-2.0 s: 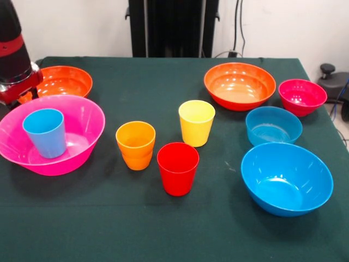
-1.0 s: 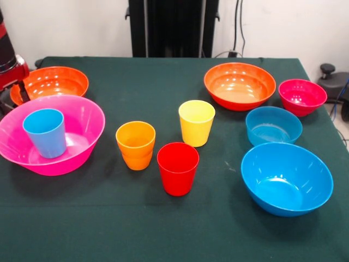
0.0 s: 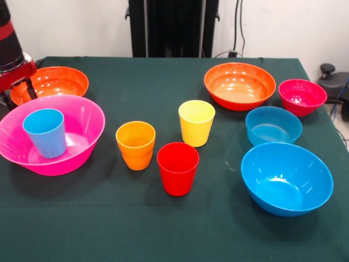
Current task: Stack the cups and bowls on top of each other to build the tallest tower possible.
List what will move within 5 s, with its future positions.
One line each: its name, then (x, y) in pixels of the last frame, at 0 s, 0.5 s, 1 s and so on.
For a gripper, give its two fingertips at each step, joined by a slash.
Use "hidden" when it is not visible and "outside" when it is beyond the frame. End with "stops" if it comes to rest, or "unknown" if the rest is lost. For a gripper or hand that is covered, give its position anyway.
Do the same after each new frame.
orange shallow bowl: (49, 89) (49, 89) (51, 89) (53, 88) (56, 88) (58, 86) (64, 80) (72, 68) (81, 48) (87, 42) (89, 49)
gripper: (36, 101)/(21, 110) (36, 101)/(21, 110) (41, 103)/(27, 112) (42, 103)/(29, 112) (39, 106)/(34, 109) (38, 104)/(34, 106) (39, 89)/(38, 90) (50, 76)/(50, 76) (63, 56)/(63, 56) (66, 49)/(66, 49) (66, 57)/(66, 57)

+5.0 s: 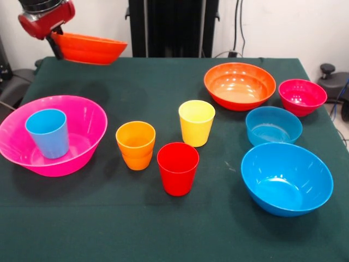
orange shallow bowl: (89, 49) (71, 49) (62, 47) (63, 59) (69, 69) (71, 73) (64, 79) (66, 75) (73, 73) stops
gripper: (66, 57)/(66, 57) (47, 57)/(47, 57) (35, 56)/(35, 56) (37, 70)/(37, 70) (42, 80)/(42, 80) (42, 82)/(42, 82) (26, 87)/(26, 87) (28, 78)/(28, 78) (39, 74)/(39, 74) (41, 72)/(41, 72) (42, 71)/(42, 71)

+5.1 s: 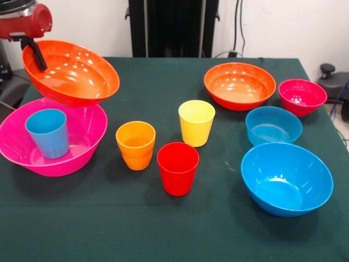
orange shallow bowl: (71, 74) (62, 66) (65, 63) (76, 69) (79, 77) (67, 84) (52, 84) (47, 85) (43, 92) (37, 101) (34, 102)
gripper: (41, 70)/(41, 70) (36, 63)/(36, 63) (42, 61)/(42, 61) (56, 69)/(56, 69) (61, 76)/(61, 76) (51, 84)/(51, 84) (37, 84)/(37, 84) (33, 84)/(33, 84) (32, 92)/(32, 92) (25, 100)/(25, 100) (20, 102)/(20, 102)

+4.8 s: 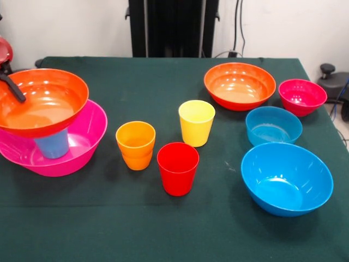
orange shallow bowl: (34, 103) (34, 101) (37, 98) (40, 96) (41, 96) (49, 99) (56, 101) (55, 103) (48, 102) (44, 103) (44, 103)
gripper: (21, 102)/(21, 102) (20, 102)/(20, 102) (27, 97)/(27, 97) (28, 96)/(28, 96) (29, 96)/(29, 96) (35, 98)/(35, 98) (45, 104)/(45, 104) (39, 104)/(39, 104) (32, 103)/(32, 103) stops

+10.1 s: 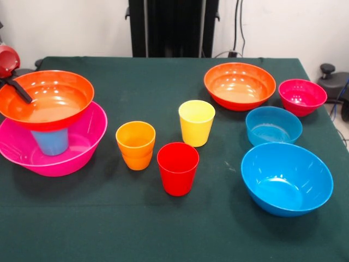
gripper: (29, 103)/(29, 103) (29, 103)/(29, 103) (29, 103)/(29, 103) (33, 102)/(24, 104) (34, 102)/(24, 104) (33, 101)/(22, 103) (19, 93)/(7, 95) (8, 82)/outside (2, 74)/outside (8, 37)/outside (34, 1)/(17, 3)

